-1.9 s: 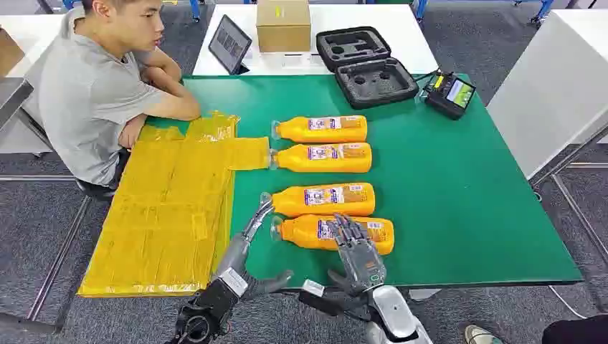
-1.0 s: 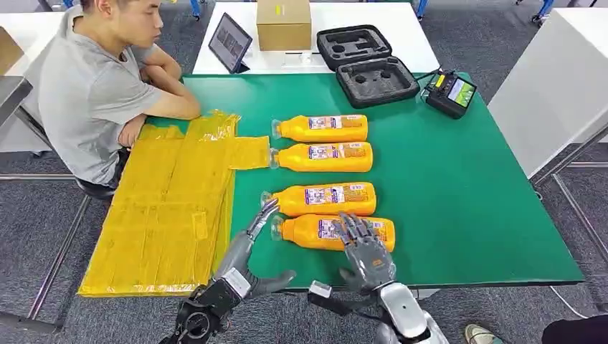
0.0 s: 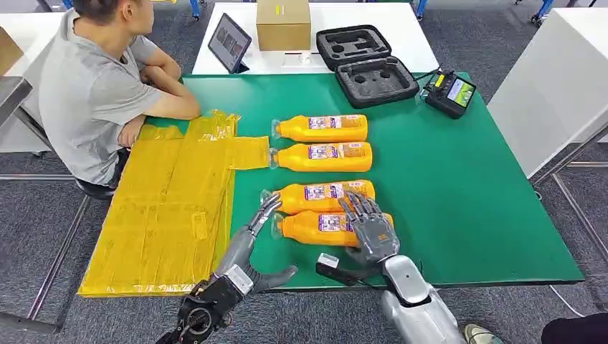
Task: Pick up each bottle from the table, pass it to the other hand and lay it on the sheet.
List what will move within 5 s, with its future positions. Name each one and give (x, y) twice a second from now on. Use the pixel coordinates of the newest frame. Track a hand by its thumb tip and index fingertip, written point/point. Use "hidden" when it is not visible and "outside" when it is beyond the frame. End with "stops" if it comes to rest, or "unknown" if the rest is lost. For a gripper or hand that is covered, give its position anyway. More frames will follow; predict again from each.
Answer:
orange bottle with clear cap: (334, 228) (334, 220) (333, 226) (328, 231) (313, 220) (315, 220) (317, 221) (304, 223) (283, 225) (282, 223) (279, 221)
left robot hand: (296, 269)/(281, 201) (297, 270)/(283, 202) (298, 271)/(284, 203) (298, 271)/(286, 203) (274, 220)/(226, 162) (285, 236)/(245, 178) (296, 252)/(263, 195) (301, 250)/(271, 194) (302, 237)/(271, 181) (305, 237)/(283, 183) (304, 235)/(282, 188)
right robot hand: (347, 249)/(340, 200) (346, 241)/(342, 204) (345, 247)/(338, 210) (339, 253)/(333, 213) (328, 247)/(333, 208) (326, 249)/(333, 210) (324, 250)/(333, 211) (312, 252)/(322, 212) (295, 255)/(302, 211) (291, 258)/(300, 210) (287, 258)/(297, 211)

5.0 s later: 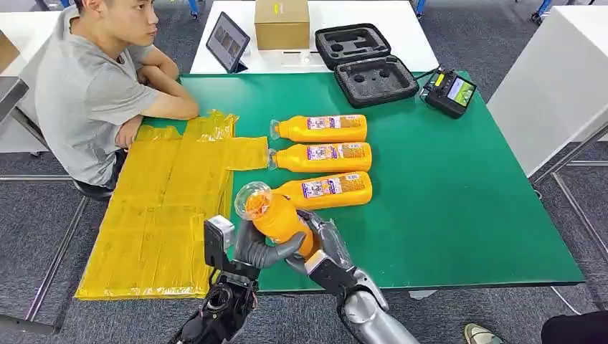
orange bottle with clear cap: (279, 221) (279, 225) (247, 211) (225, 210) (204, 208) (182, 207) (187, 206) (189, 204) stops
left robot hand: (304, 235)/(282, 188) (304, 239)/(277, 200) (275, 225)/(234, 188) (253, 222)/(224, 189) (232, 218)/(215, 189) (211, 215)/(205, 190) (212, 214)/(215, 184) (214, 213)/(222, 179) (226, 211)/(234, 170) (253, 208)/(251, 153) (229, 203)/(204, 134)
right robot hand: (287, 258)/(297, 211) (284, 263)/(298, 210) (284, 273)/(307, 208) (283, 273)/(306, 208) (282, 273)/(305, 209) (281, 273)/(304, 209) (282, 270)/(305, 207) (283, 268)/(307, 205) (286, 266)/(311, 205) (289, 266)/(315, 206) (293, 256)/(285, 212)
human hand on the right: (141, 68)/(138, 78) (141, 68)/(138, 78) (141, 68)/(138, 78) (141, 68)/(138, 78) (141, 68)/(138, 78) (141, 68)/(138, 78) (141, 68)/(138, 78) (141, 68)/(138, 78) (141, 68)/(138, 78) (139, 67)/(136, 77) (175, 186)/(166, 215)

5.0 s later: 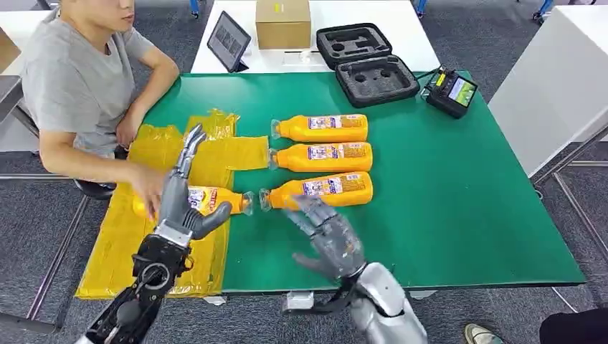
orange bottle with clear cap: (190, 201) (183, 119) stops
orange bottle with clear cap: (319, 191) (319, 191) (319, 191) (319, 191) (319, 191) (319, 191) (319, 191) (316, 195) (313, 200) stops
left robot hand: (229, 203)/(204, 134) (247, 223)/(205, 155) (264, 222)/(225, 151) (275, 219)/(237, 147) (278, 215)/(241, 142) (282, 212)/(246, 140) (285, 211)/(250, 140) (283, 210)/(248, 139) stops
right robot hand: (293, 256)/(285, 212) (330, 217)/(344, 164) (336, 204)/(348, 153) (337, 198)/(348, 151) (332, 206)/(336, 165) (331, 211)/(330, 176) (331, 211)/(329, 175) (322, 215)/(315, 180) (314, 220)/(301, 185) (309, 223)/(294, 188) (320, 219)/(311, 183)
human hand on the right: (175, 186)/(166, 215) (178, 107)/(181, 124) (153, 77)/(149, 82) (139, 59)/(130, 57) outside outside outside outside outside outside outside

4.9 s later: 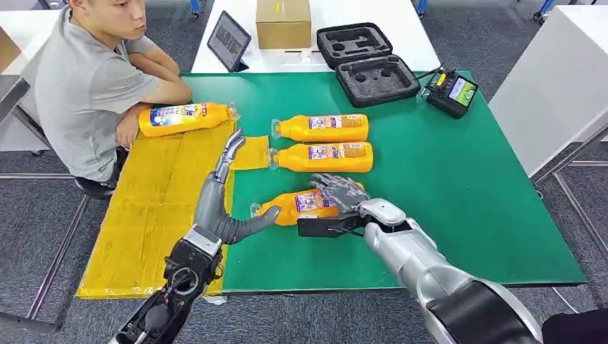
orange bottle with clear cap: (311, 204) (313, 202) (314, 203) (316, 205) (318, 187) (333, 181) (314, 183) (296, 184) (282, 188) (276, 194) (270, 200)
left robot hand: (278, 208)/(244, 138) (281, 209)/(248, 140) (283, 209)/(251, 141) (285, 210)/(253, 141) (261, 189)/(208, 127) (236, 185)/(168, 131) (239, 194)/(204, 149) (243, 202)/(241, 166) (255, 212)/(263, 179) (278, 224)/(266, 185) (294, 231)/(268, 190)
right robot hand: (318, 220)/(310, 183) (325, 219)/(318, 183) (330, 219)/(322, 187) (333, 220)/(323, 189) (335, 216)/(335, 177) (338, 208)/(350, 174) (318, 214)/(332, 177) (297, 221)/(315, 180) (283, 229)/(302, 185) (279, 240)/(296, 192) (275, 249)/(291, 199)

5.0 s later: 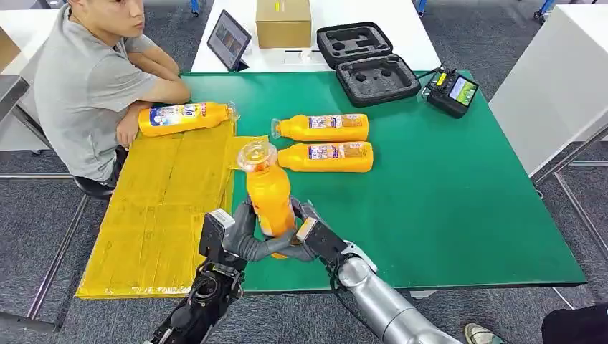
left robot hand: (294, 231)/(268, 190) (294, 230)/(268, 193) (289, 231)/(261, 194) (288, 229)/(263, 194) (290, 227)/(265, 193) (283, 214)/(252, 184) (279, 206)/(246, 177) (277, 200)/(245, 171) (285, 200)/(252, 170) (292, 205)/(259, 162) (294, 212)/(261, 171)
right robot hand: (275, 249)/(291, 199) (272, 251)/(288, 201) (268, 252)/(284, 201) (267, 252)/(285, 201) (261, 256)/(287, 204) (262, 262)/(280, 196) (264, 269)/(277, 200) (267, 275)/(278, 205) (270, 269)/(286, 203) (272, 266)/(289, 200) (272, 265)/(290, 197)

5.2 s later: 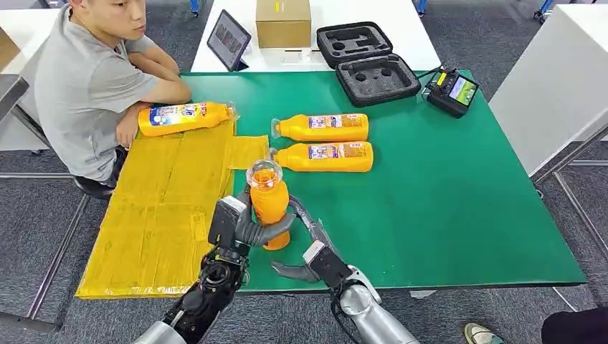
orange bottle with clear cap: (270, 206) (273, 205) (273, 204) (277, 200) (252, 198) (219, 197) (211, 200) (202, 208) (200, 209) (200, 207) (201, 203)
left robot hand: (294, 215)/(261, 181) (293, 214)/(266, 181) (291, 212)/(267, 180) (287, 218)/(275, 177) (263, 215)/(260, 174) (235, 210)/(240, 172) (230, 212)/(233, 175) (224, 221)/(226, 185) (222, 222)/(224, 186) (222, 221)/(222, 183) (223, 220)/(222, 175)
right robot hand: (272, 264)/(291, 197) (271, 258)/(294, 194) (271, 259)/(294, 196) (272, 269)/(293, 210) (271, 273)/(289, 212) (271, 276)/(285, 210) (272, 276)/(287, 211) (272, 275)/(286, 210) (270, 271)/(284, 206) stops
second person's hand: outside outside outside outside outside outside (607, 231)/(579, 253) (599, 232)/(558, 254) (601, 228)/(556, 247) (605, 224)/(560, 239) outside

